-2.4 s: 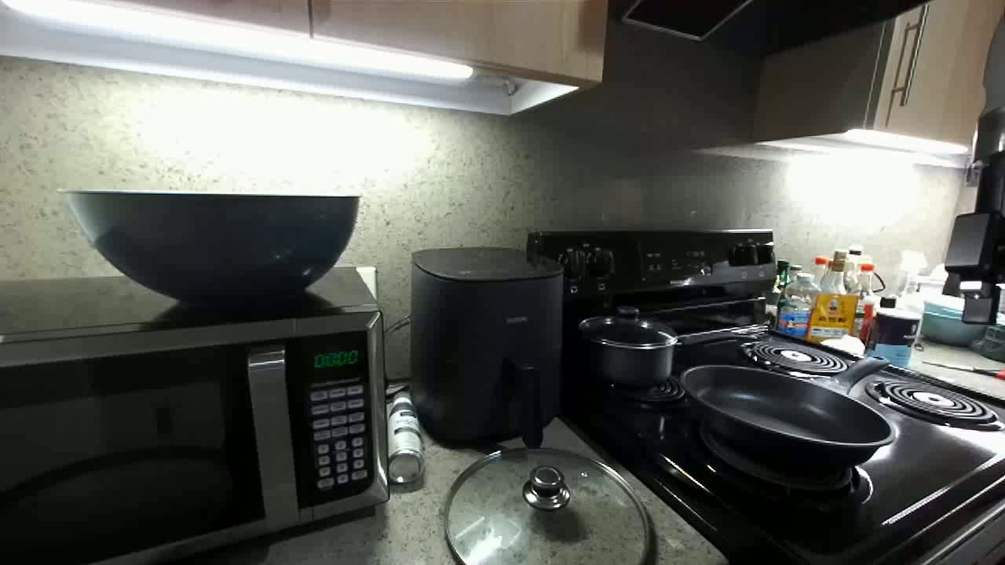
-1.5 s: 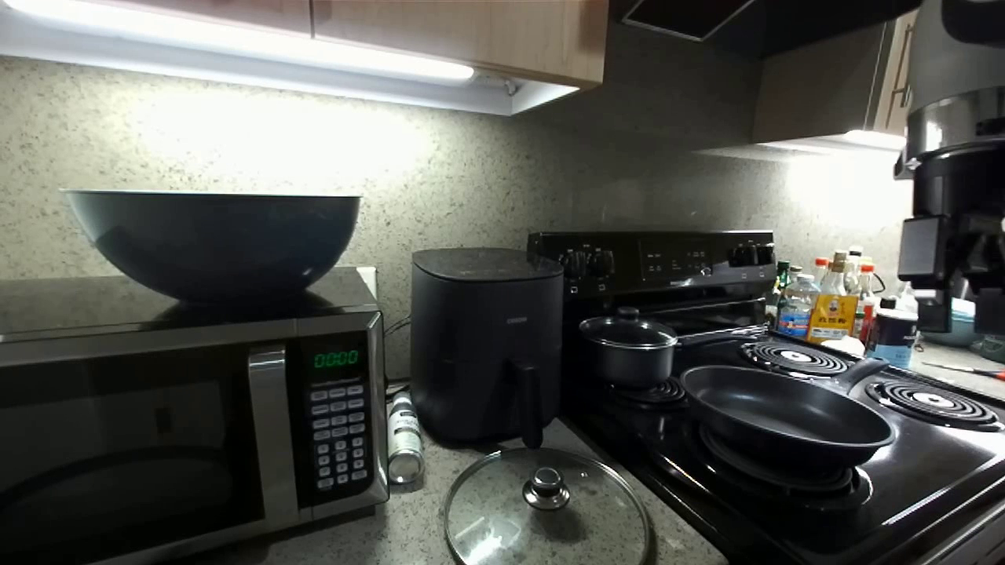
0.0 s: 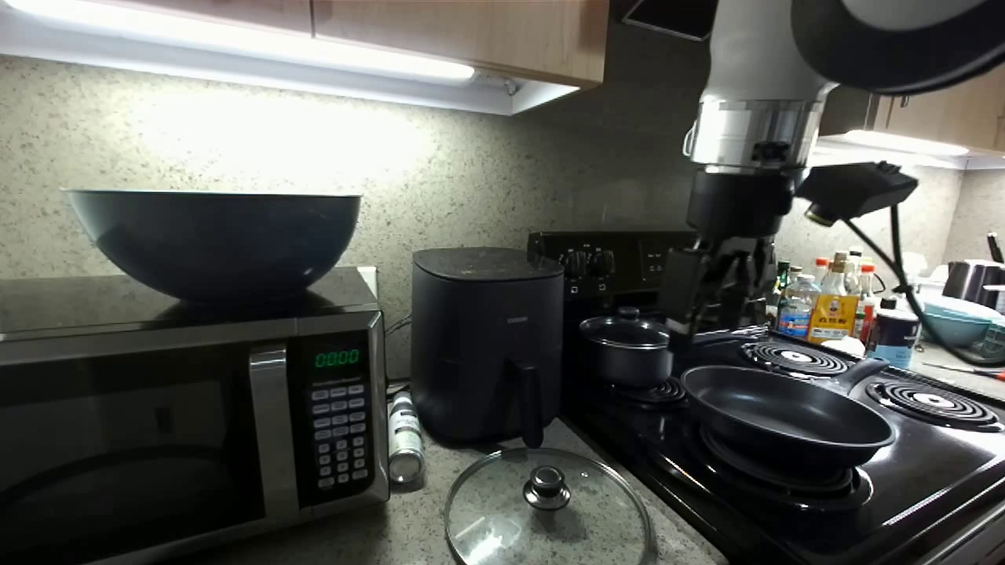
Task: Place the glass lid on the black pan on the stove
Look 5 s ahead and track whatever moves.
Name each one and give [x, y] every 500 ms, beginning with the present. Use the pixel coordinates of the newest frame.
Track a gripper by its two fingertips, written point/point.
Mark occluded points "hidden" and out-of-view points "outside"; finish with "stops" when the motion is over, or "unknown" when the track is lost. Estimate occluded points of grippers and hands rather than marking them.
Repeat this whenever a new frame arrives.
gripper: [724, 328]/[678, 352] [687, 341]/[638, 366] [664, 361]/[610, 382] [630, 396]/[578, 420] [629, 397]/[577, 421] [594, 433]/[543, 463] [576, 459]/[527, 496] [583, 463]/[534, 498] [579, 465]/[532, 499] [573, 466]/[526, 500] [561, 467]/[525, 491]

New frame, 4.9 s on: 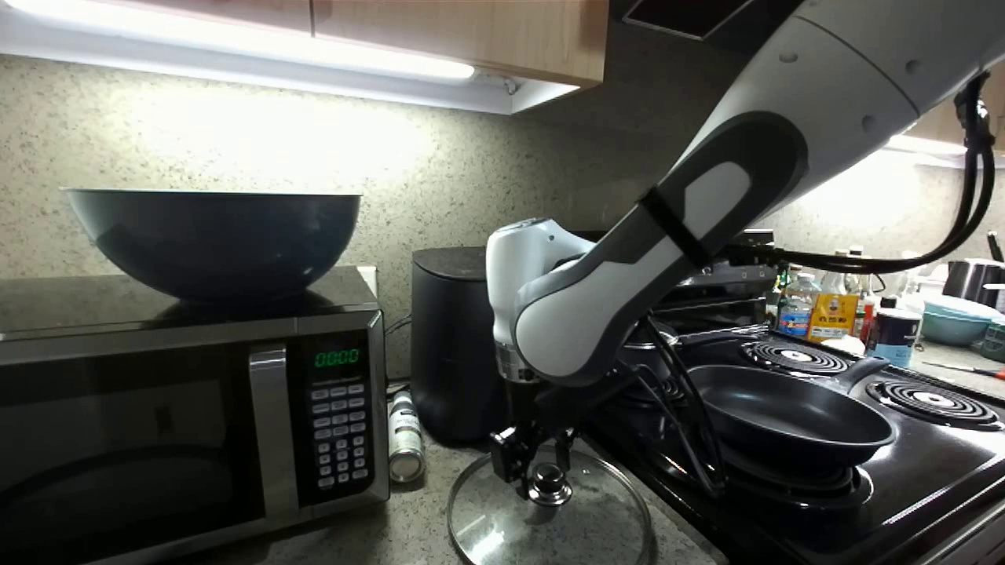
gripper: [562, 467]/[524, 493] [561, 466]/[529, 487] [587, 462]/[539, 494] [589, 465]/[541, 498] [577, 477]/[543, 501] [572, 477]/[545, 497] [571, 468]/[531, 494] [564, 469]/[532, 490] [564, 469]/[532, 490] [560, 474]/[530, 494] [558, 475]/[528, 496]

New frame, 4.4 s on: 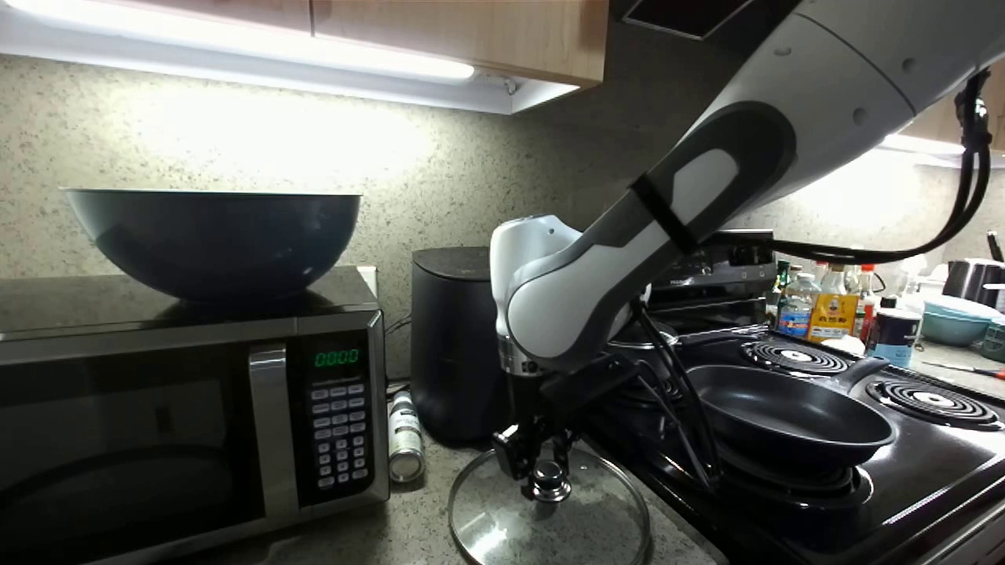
glass lid with metal knob: [550, 508] [548, 510] [544, 512] [543, 513] [543, 513] [543, 511] [543, 509] [548, 511] [550, 516] [550, 483] [566, 469]
gripper: [560, 473]/[530, 494] [559, 475]/[529, 495] [558, 471]/[527, 491] [566, 464]/[523, 493] [558, 468]/[527, 488] [556, 471]/[532, 487] [557, 470]/[532, 485] [559, 466]/[534, 481] [563, 476]/[537, 491] [557, 440]/[527, 451] [563, 452]/[533, 464]

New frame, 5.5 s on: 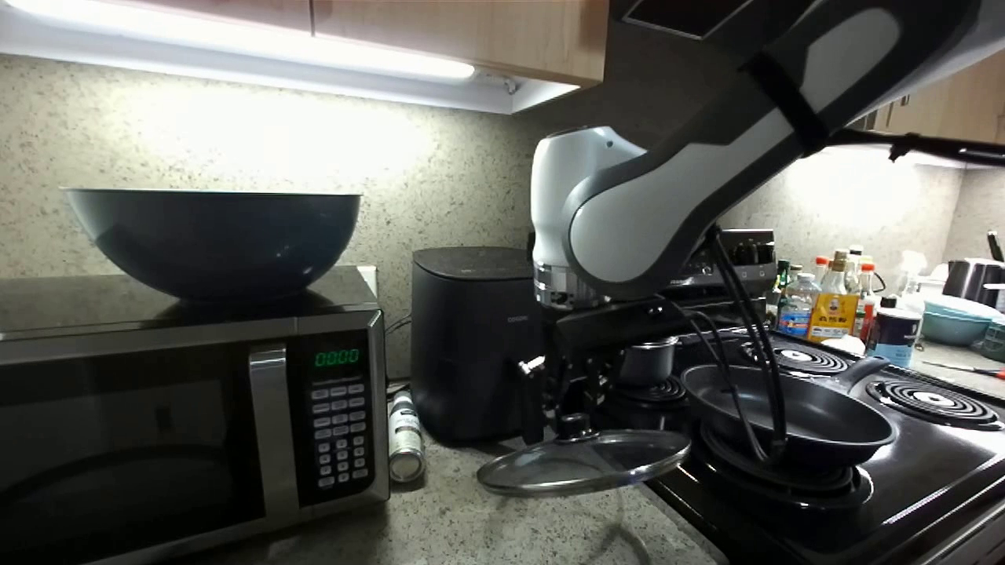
glass lid with metal knob: [583, 458] [643, 413] [690, 392] [717, 388] [738, 378] [734, 386] [713, 386] [704, 370] [746, 386] [784, 399] [806, 400]
gripper: [588, 418]/[558, 427] [648, 355]/[613, 359] [709, 354]/[671, 356] [711, 358]/[673, 358] [762, 350]/[725, 343] [758, 357]/[722, 348] [728, 365]/[697, 354] [716, 348]/[693, 336] [772, 365]/[746, 359] [787, 369]/[760, 364] [817, 372]/[787, 369]

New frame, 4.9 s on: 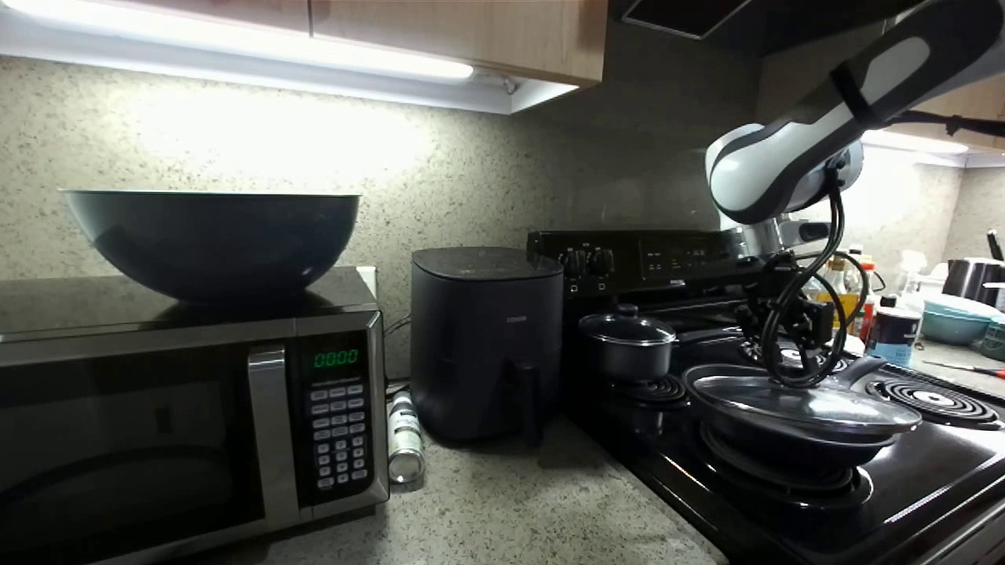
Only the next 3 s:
glass lid with metal knob: [804, 400] [811, 400] [793, 399] [772, 399] [757, 395] stops
black frying pan: [790, 417] [800, 416] [788, 414] [774, 413] [760, 408] stops
gripper: [811, 374]/[781, 370] [818, 372]/[789, 369] [790, 373]/[762, 368] [779, 372]/[752, 366] [766, 370]/[738, 362] [767, 374]/[718, 361] [774, 345]/[727, 332]

